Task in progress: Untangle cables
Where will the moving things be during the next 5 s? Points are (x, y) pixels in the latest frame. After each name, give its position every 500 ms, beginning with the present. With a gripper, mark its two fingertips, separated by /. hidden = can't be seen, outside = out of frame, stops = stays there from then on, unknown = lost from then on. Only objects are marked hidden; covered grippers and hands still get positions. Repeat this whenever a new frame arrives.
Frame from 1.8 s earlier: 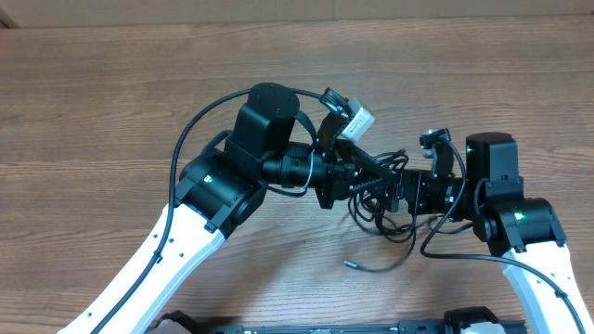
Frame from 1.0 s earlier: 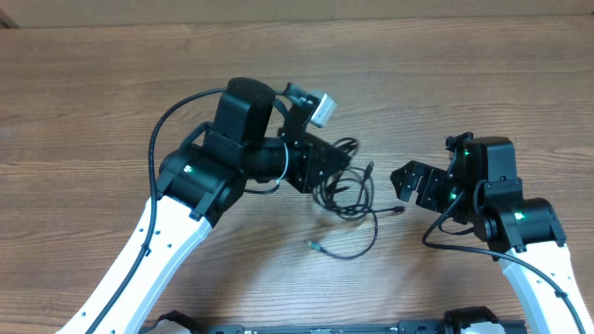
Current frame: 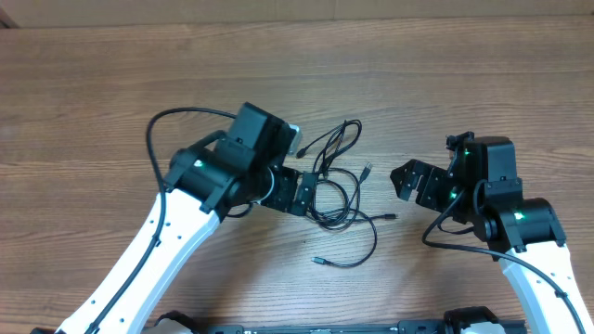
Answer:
black cable with silver plug: (343, 212) (343, 212) (345, 214) (346, 216) (347, 219) (326, 206) (318, 204) (310, 210) (304, 215) stops
thin black cable: (336, 173) (336, 173) (337, 173) (338, 173) (342, 175) (346, 164) (340, 167) (332, 174) (328, 179) stops
robot's left gripper: (266, 183)/(313, 196) (275, 209)/(315, 205) (293, 219)/(323, 213) (307, 211)/(319, 208) (315, 208)/(315, 208) (320, 182)/(321, 182) (316, 160)/(316, 160) (302, 170)/(306, 169) (275, 194)/(297, 189) (278, 214)/(294, 209) (279, 218)/(292, 214)
robot's right gripper: (395, 177)/(436, 191) (395, 178)/(436, 192) (395, 177)/(436, 191) (395, 176)/(435, 189) (395, 175)/(435, 189) (391, 176)/(430, 189) (369, 178)/(402, 182) (363, 184)/(393, 183) stops

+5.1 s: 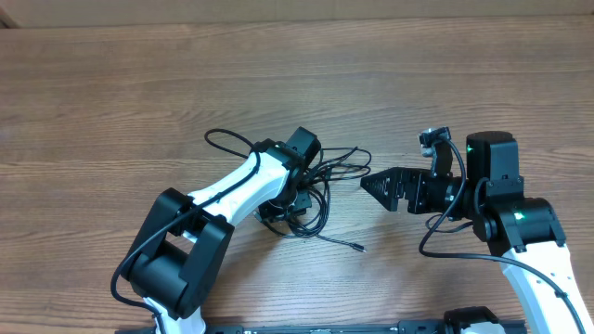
black cable with silver plug: (304, 215) (320, 207) (336, 198) (369, 190) (369, 192) (365, 192) (360, 193) stops
thin black cable: (328, 179) (343, 169) (359, 158) (380, 153) (380, 153) (377, 155) (375, 157) stops
robot's left gripper: (281, 217)/(291, 214) (288, 214)/(288, 214) (330, 185)/(330, 185) (370, 174)/(371, 174) (371, 171)/(371, 170) (324, 195)/(324, 195) (294, 198)/(322, 191) (308, 209)/(334, 204) (307, 208)/(324, 204) (314, 199)/(327, 195) (324, 201)/(324, 201)
robot's right gripper: (365, 183)/(396, 182) (365, 183)/(396, 182) (366, 183)/(397, 181) (367, 182)/(399, 182) (385, 182)/(425, 188) (389, 181)/(430, 189) (390, 181)/(431, 189) (390, 181)/(431, 189) (390, 185)/(431, 193) (391, 195)/(432, 205) (391, 195)/(432, 205)

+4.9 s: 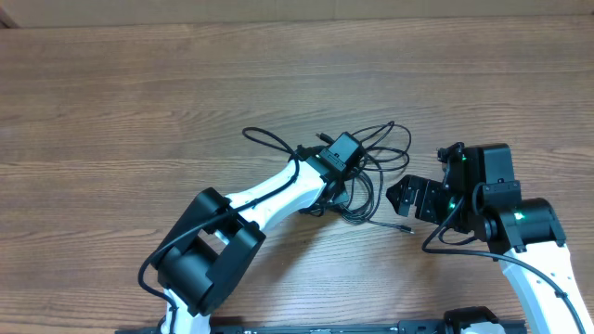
black cable with silver plug: (357, 193) (366, 196) (324, 143) (298, 135) (273, 140) (269, 143) (269, 143) (269, 143) (269, 143) (269, 143) (276, 150)
thin black cable: (373, 158) (376, 160) (353, 142) (334, 144) (320, 146) (320, 146) (320, 146) (320, 146) (320, 146) (320, 146) (330, 149)
robot's left gripper: (318, 201)/(322, 200) (336, 197)/(336, 197) (337, 90)/(337, 90) (317, 69)/(317, 69) (240, 104)/(240, 57) (220, 134)/(246, 102) (256, 130)/(297, 130) (269, 135)/(307, 141) (272, 132)/(311, 138) (274, 126)/(311, 141) (287, 140)/(317, 153)

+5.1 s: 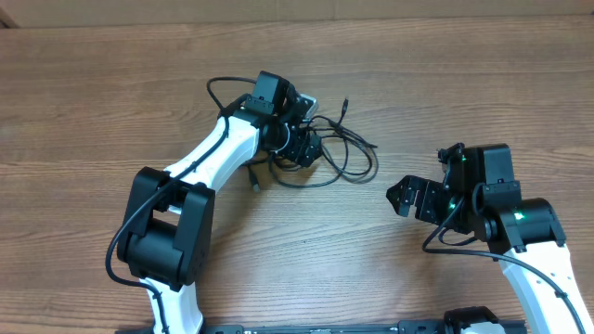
black cable with silver plug: (278, 151) (291, 167) (321, 172) (343, 165) (363, 161) (383, 158) (389, 170) (381, 179) stops
thin black cable: (332, 150) (345, 154) (364, 155) (377, 150) (393, 146) (413, 156) (417, 181) (404, 191) stops
robot's left gripper: (291, 141)/(320, 153) (316, 152)/(321, 154) (342, 151)/(343, 151) (373, 123)/(373, 123) (392, 124)/(392, 124) (415, 110)/(415, 110) (374, 70)/(374, 70) (343, 54)/(343, 54) (350, 56)/(349, 54) (341, 69)/(351, 35) (285, 147)/(313, 139)
robot's right gripper: (391, 196)/(432, 206) (391, 196)/(432, 206) (391, 196)/(432, 207) (378, 182)/(413, 193) (385, 153)/(413, 179) (386, 169)/(417, 198) (404, 187)/(441, 217) (405, 191)/(444, 218) (403, 175)/(441, 197) (402, 179)/(441, 197) (398, 182)/(438, 198)

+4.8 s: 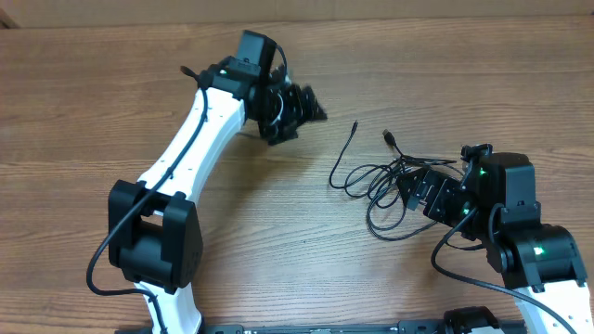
black cable with silver plug: (381, 179) (381, 179) (381, 179) (381, 179) (381, 179) (377, 160) (386, 123) (394, 87) (386, 120) (367, 129) (360, 126)
thin black cable: (404, 191) (404, 191) (404, 191) (404, 192) (405, 194) (386, 185) (374, 173) (363, 164) (360, 204) (353, 210) (352, 211)
robot's left gripper: (299, 134)/(326, 117) (247, 149)/(277, 148) (215, 157)/(256, 157) (209, 155)/(262, 155) (209, 154)/(262, 155) (209, 154)/(262, 155) (209, 154)/(262, 155) (209, 154)/(262, 155) (209, 154)/(262, 155) (209, 154)/(262, 155) (272, 112)/(317, 122)
robot's right gripper: (401, 181)/(441, 198) (386, 178)/(424, 194) (371, 186)/(401, 197) (375, 178)/(398, 186) (379, 180)/(379, 180) (371, 109)/(371, 109) (412, 24)/(412, 24) outside outside outside outside

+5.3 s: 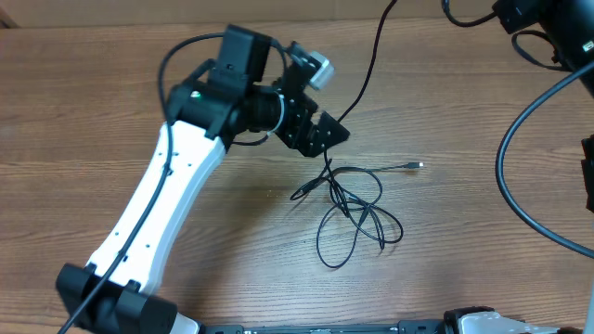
black cable with silver plug: (357, 123) (352, 120) (348, 115) (332, 101) (314, 93) (269, 93) (289, 95) (310, 97) (338, 110) (344, 119) (389, 100)
thin black cable: (352, 211) (352, 211) (350, 209) (343, 203) (343, 204) (339, 205) (335, 203) (331, 201) stops
robot's left gripper: (316, 111)/(346, 134) (349, 110)/(360, 124) (350, 101)/(350, 102) (311, 60)/(311, 60) (273, 23)/(273, 23) outside outside outside (372, 15)/(372, 15) (383, 17)/(384, 17) (358, 37)/(393, 15)
robot's right gripper: outside outside outside (460, 55)/(518, 75) (398, 105)/(438, 74) (381, 121)/(408, 74) (374, 124)/(398, 73) (369, 126)/(386, 68) (363, 116)/(378, 66) (348, 105)/(349, 102) (377, 59)/(377, 59)

